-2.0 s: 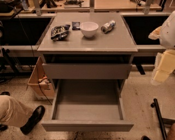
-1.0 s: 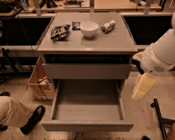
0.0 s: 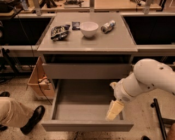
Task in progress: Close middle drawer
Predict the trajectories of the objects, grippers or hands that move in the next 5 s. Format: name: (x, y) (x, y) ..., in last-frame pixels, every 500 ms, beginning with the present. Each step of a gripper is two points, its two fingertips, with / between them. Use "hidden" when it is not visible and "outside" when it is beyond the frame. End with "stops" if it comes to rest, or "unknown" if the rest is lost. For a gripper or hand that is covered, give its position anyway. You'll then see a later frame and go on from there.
gray drawer: (88, 105) (88, 105) (88, 105) (88, 105) (88, 105) (88, 105) (88, 105) (88, 102) (88, 98) (88, 98) (88, 97)
robot gripper: (108, 119)/(110, 84) (107, 121)/(110, 86) (104, 126)/(109, 95) (101, 131)/(107, 103) (99, 133)/(105, 105) (96, 131)/(101, 106) (93, 129)/(98, 107) (89, 123)/(91, 110) (89, 118)/(90, 110) (86, 118)/(87, 108) (80, 119)/(83, 102)

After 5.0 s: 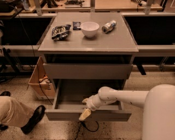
gray drawer: (88, 97) (88, 95) (88, 93) stops
robot gripper: (80, 119)/(83, 102) (79, 115)/(81, 101) (78, 110)/(79, 101) (77, 107)/(77, 100) (76, 106)/(77, 95) (75, 105)/(76, 95) (76, 103)/(76, 101) (78, 104)/(78, 102) (81, 106)/(82, 105) (81, 108)/(81, 106) (80, 111)/(81, 109)

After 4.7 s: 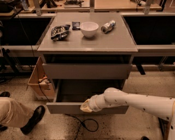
gray drawer: (88, 92) (88, 92) (88, 92) (88, 91) (88, 90) (88, 87) (88, 84) (88, 81) stops
robot gripper: (81, 109)/(81, 107) (80, 112)/(81, 110) (81, 112)/(81, 111) (81, 110)/(82, 109) (82, 108)/(83, 107) (82, 104)/(82, 103) (82, 100)/(82, 99) (80, 95)/(80, 94) (79, 95)/(80, 94) (83, 100)/(84, 99) (94, 107)/(94, 106)

